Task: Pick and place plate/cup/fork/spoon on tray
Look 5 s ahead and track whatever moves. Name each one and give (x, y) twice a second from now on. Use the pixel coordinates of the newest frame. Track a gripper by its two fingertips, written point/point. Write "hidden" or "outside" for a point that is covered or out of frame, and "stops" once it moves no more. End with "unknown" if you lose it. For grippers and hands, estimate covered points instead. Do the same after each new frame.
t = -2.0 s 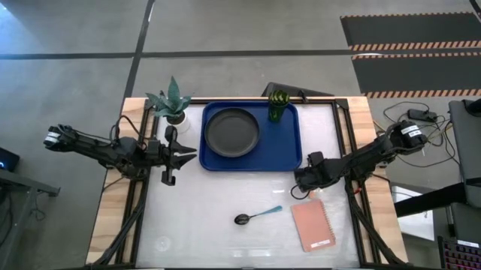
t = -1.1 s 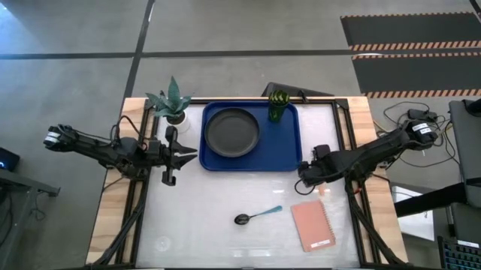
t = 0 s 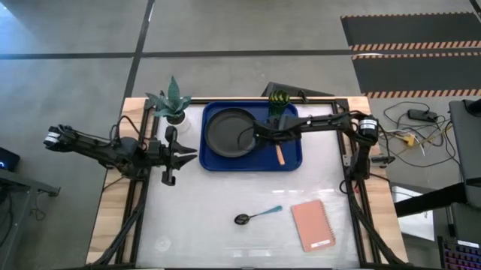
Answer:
robot's right gripper: (272, 139)/(272, 139) (277, 139)/(277, 139) (279, 141)/(279, 141) (277, 141)/(281, 140) (276, 140)/(282, 139) (261, 182)/(263, 177) (252, 207)/(252, 201) (252, 221)/(251, 212) (251, 221)/(250, 214) (251, 219)/(250, 216) (251, 218)/(251, 218)

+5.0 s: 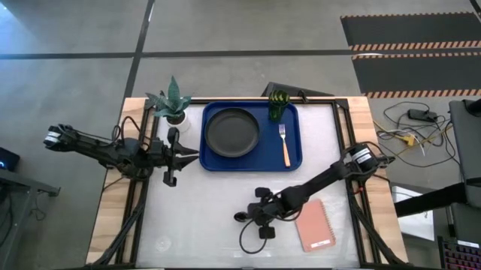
spoon with blue handle: (257, 214) (261, 198) (269, 172) (272, 155) (271, 148) stops
robot's right gripper: (251, 218)/(251, 218) (253, 200)/(253, 200) (266, 166)/(266, 166) (268, 146)/(268, 146) (268, 142)/(268, 142) (268, 140)/(268, 140) (266, 141)/(266, 141) (266, 141)/(266, 141) (265, 141)/(266, 141) (264, 141)/(267, 141) (266, 140)/(270, 140)

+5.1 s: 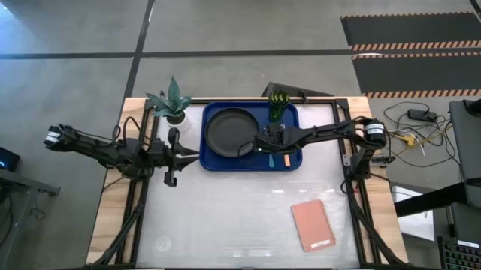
robot's left gripper: (199, 153)/(199, 157) (199, 153)/(199, 156) (200, 157)/(200, 161) (198, 171)/(198, 172) (195, 171)/(195, 172) (192, 171)/(192, 171) (188, 170)/(188, 170) (189, 171)/(189, 171) (192, 173)/(192, 173) (194, 174)/(194, 174) (195, 176)/(195, 176)
robot's right gripper: (266, 141)/(270, 140) (265, 162)/(267, 159) (255, 185)/(255, 182) (274, 174)/(273, 171) (290, 165)/(289, 162) (298, 160)/(297, 157) (305, 157)/(304, 154) (314, 155)/(313, 152) (311, 161)/(311, 158) (307, 157)/(307, 154) (306, 158)/(306, 155)

